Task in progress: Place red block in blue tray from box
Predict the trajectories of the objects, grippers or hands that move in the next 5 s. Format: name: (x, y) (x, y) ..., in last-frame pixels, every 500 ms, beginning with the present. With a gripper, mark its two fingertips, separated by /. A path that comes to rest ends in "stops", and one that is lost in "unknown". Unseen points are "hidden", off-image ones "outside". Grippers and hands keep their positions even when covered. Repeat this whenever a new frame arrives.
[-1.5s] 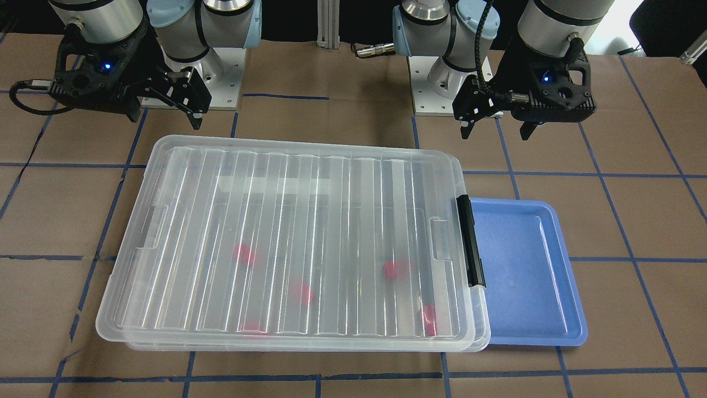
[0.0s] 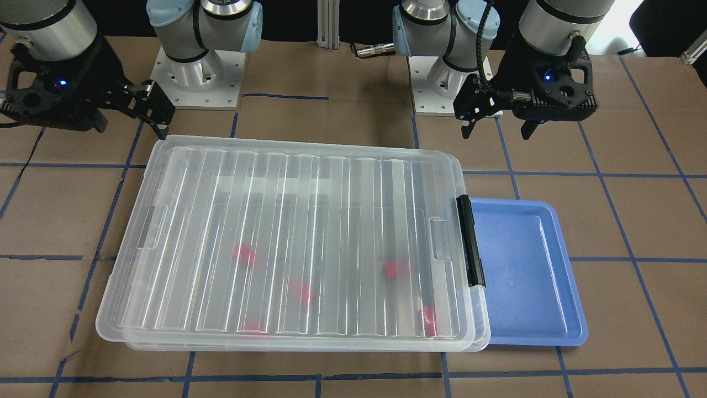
clear plastic box lid: (296, 240) (296, 240) (296, 240) (296, 240) (275, 239) (253, 239) (224, 238) (196, 236) (175, 235) stops
robot's left gripper: (520, 136)/(466, 135) (520, 136)/(466, 135) (520, 136)/(466, 135) (520, 136)/(466, 135) (520, 135)/(466, 134) (520, 134)/(466, 133) (520, 135)/(466, 133) (514, 150)/(462, 133) (497, 163)/(455, 131) (480, 189)/(459, 146) (454, 224)/(445, 180)
robot's right gripper: (163, 134)/(107, 127) (128, 152)/(76, 145) (146, 187)/(99, 180) (149, 203)/(103, 197) (143, 203)/(95, 202) (110, 201)/(61, 202) (74, 196)/(23, 197) (41, 194)/outside (27, 189)/outside (7, 171)/outside (55, 144)/outside

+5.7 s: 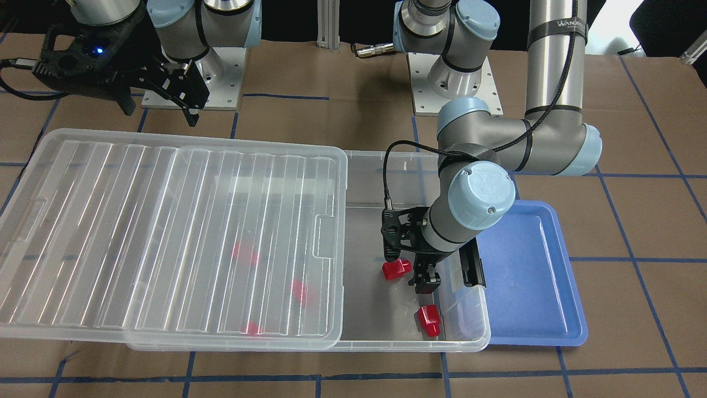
red block: (397, 269) (397, 269) (397, 269) (397, 269) (422, 242) (452, 228) (491, 247) (518, 261) (515, 262) (512, 263) (509, 264)
robot's left gripper: (412, 279)/(408, 237) (398, 286)/(396, 246) (396, 286)/(394, 250) (395, 280)/(394, 259) (404, 259)/(403, 243) (468, 231)/(463, 213) (525, 244)/(521, 227) (516, 270)/(513, 255) (508, 271)/(505, 255) (518, 270)/(510, 231) (525, 222)/(511, 178)
robot's right gripper: (190, 121)/(132, 111) (196, 123)/(137, 116) (193, 125)/(134, 118) (193, 125)/(135, 118) (192, 125)/(134, 118) (193, 125)/(135, 118) (187, 127)/(128, 120) (115, 143)/(54, 138) (21, 169)/outside outside (2, 200)/outside

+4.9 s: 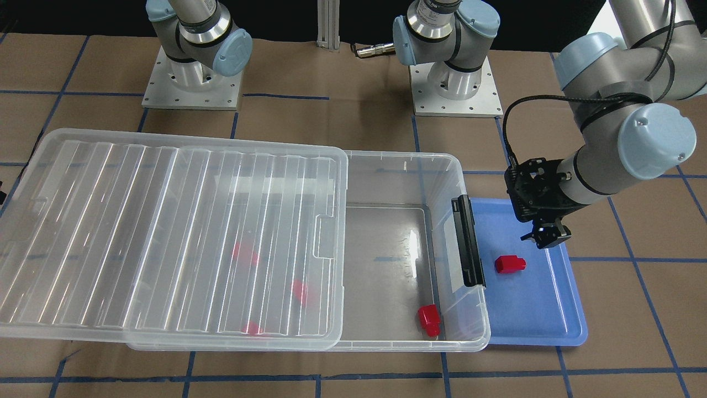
clear plastic box lid: (175, 235) (189, 235) (203, 234) (220, 234) (244, 237) (267, 240) (284, 241) (293, 241) stops
robot's left gripper: (524, 237)/(511, 194) (512, 186)/(496, 140) (488, 167)/(460, 126) (504, 145)/(453, 123) (509, 127)/(455, 127) (502, 122)/(452, 126) (500, 137)/(449, 138) stops
robot's right gripper: outside (10, 199)/outside (39, 193)/outside (69, 194)/(23, 192) (88, 197)/(41, 198) (108, 205)/(59, 206) (128, 208)/(79, 207) (133, 206)/(84, 205) (131, 206)/(82, 205) (117, 202)/(61, 201) (155, 163)/(95, 160)

